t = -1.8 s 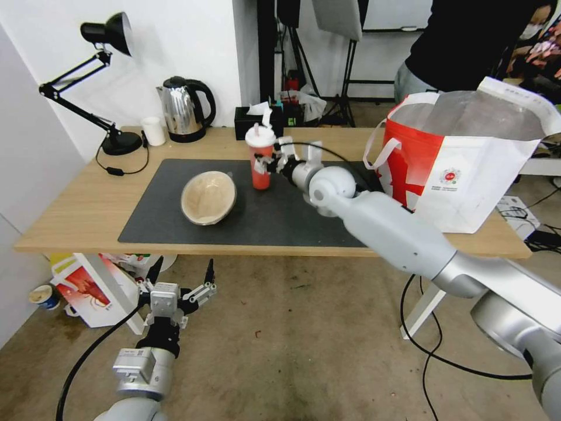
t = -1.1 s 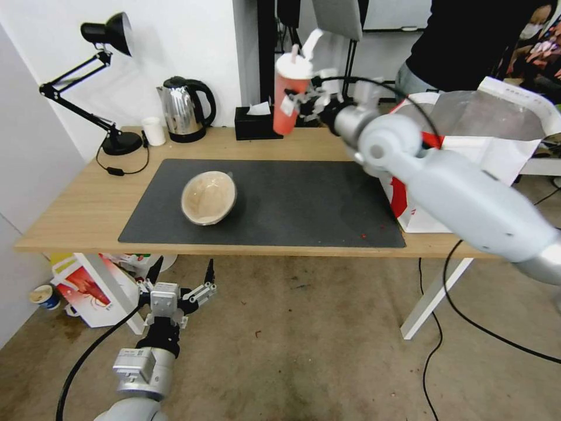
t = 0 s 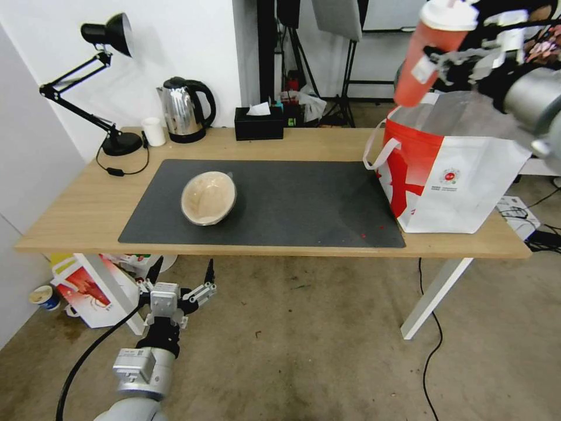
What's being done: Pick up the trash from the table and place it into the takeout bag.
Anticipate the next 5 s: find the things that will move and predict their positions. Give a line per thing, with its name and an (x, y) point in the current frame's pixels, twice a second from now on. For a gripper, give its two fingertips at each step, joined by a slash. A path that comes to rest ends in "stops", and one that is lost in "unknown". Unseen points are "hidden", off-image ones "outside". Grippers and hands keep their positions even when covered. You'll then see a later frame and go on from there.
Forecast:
red drink cup with white lid: (432, 50) (479, 47) (494, 68) (481, 99) hidden hidden hidden hidden hidden hidden hidden
right gripper: (424, 50)/(435, 46) (470, 46)/(479, 44) (486, 67)/(495, 63) (475, 94)/(484, 89) (462, 104)/(480, 91) (457, 100)/(485, 87) (451, 94)/(491, 84) (444, 86)/(499, 84) (430, 104)/(497, 104) (431, 141)/(509, 140) (416, 179)/(494, 178)

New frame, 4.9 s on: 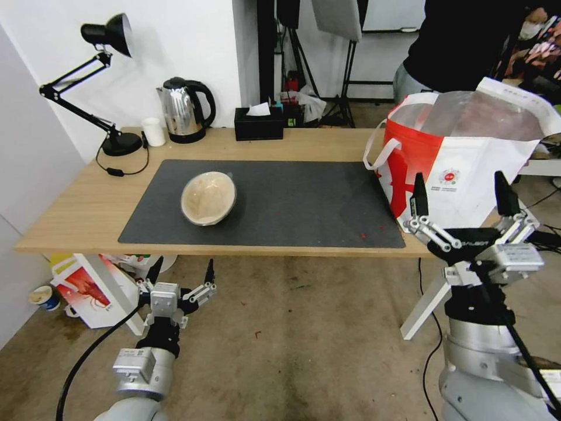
left gripper: (162, 256)/(211, 259) (162, 256)/(211, 259) (162, 256)/(211, 259) (162, 256)/(211, 259) (162, 256)/(211, 259) (162, 256)/(211, 259) (162, 256)/(211, 259) (162, 256)/(211, 259) (162, 256)/(211, 259) (162, 255)/(211, 258) (129, 219)/(185, 207)
right gripper: (419, 173)/(499, 171) (405, 203)/(475, 207) (397, 224)/(462, 230) (390, 236)/(453, 242) (383, 246)/(442, 252) (377, 254)/(433, 260) stops

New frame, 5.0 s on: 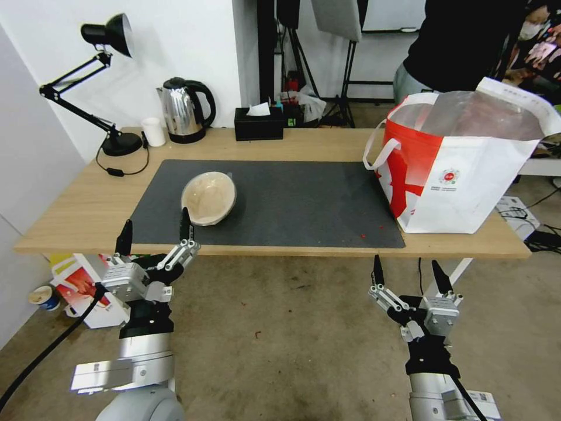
left gripper: (129, 219)/(185, 207) (131, 228)/(176, 208) (139, 238)/(173, 211) (158, 246)/(182, 216) (179, 248)/(194, 215) (185, 243)/(195, 207) (174, 235)/(185, 198) (163, 229)/(175, 192) (160, 223)/(169, 187) (157, 218)/(165, 183) (160, 218)/(167, 184)

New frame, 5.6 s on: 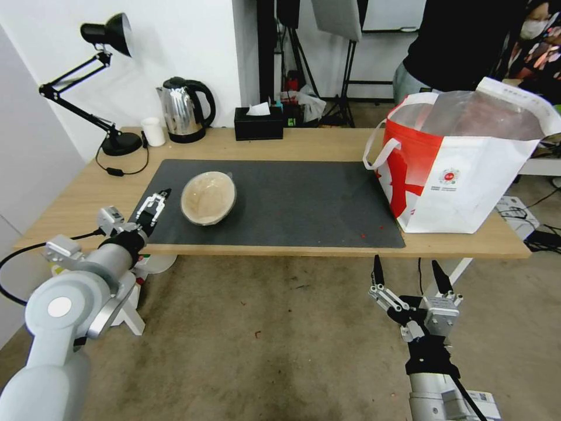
beige takeout bowl: (209, 198) (209, 198) (209, 198) (209, 198) (209, 198) (209, 198) (209, 198) (212, 196) (220, 194) (222, 192) (218, 155)
left gripper: (165, 219)/(171, 189) (174, 221)/(181, 191) (177, 222)/(182, 193) (186, 218)/(191, 190) (192, 217)/(197, 190) (200, 217)/(205, 191) (204, 217)/(209, 192) (206, 216)/(212, 193) (204, 210)/(207, 200) (201, 207)/(204, 203) (195, 174)/(198, 170)

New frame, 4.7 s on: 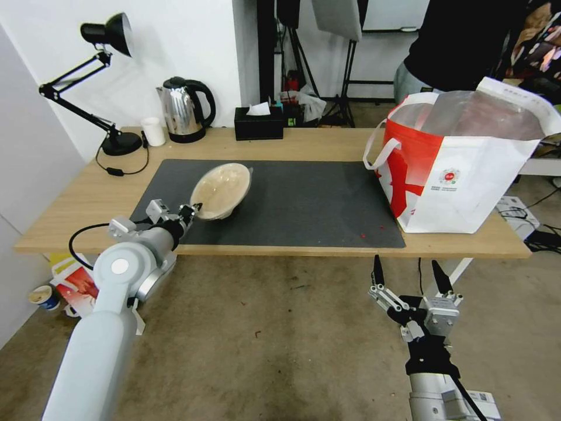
beige takeout bowl: (221, 191) (216, 131) (245, 76) (295, 25) (372, 12) (421, 19) (427, 53) (432, 87) (438, 110) (444, 130) (441, 143)
left gripper: (200, 207)/(202, 203) (192, 152)/(194, 148) (214, 98)/(216, 94) (256, 44)/(259, 39) (330, 28)/(333, 24) (379, 29)/(381, 25) (389, 57)/(392, 53) (400, 84)/(403, 81) (408, 103)/(411, 100) (420, 121)/(432, 105) (432, 105)/(453, 96)

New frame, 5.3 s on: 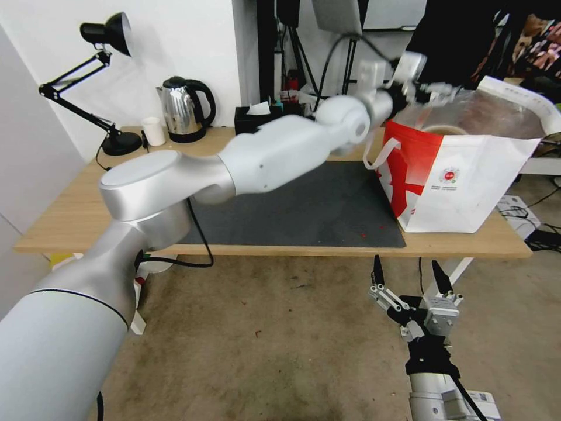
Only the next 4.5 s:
left gripper: (439, 90)/(465, 88) (368, 0)/(399, 0) (216, 32)/(258, 38) (146, 130)/(194, 133) (141, 192)/(191, 188) (163, 223)/(211, 221) (168, 242)/(214, 242) (168, 253)/(214, 253) stops

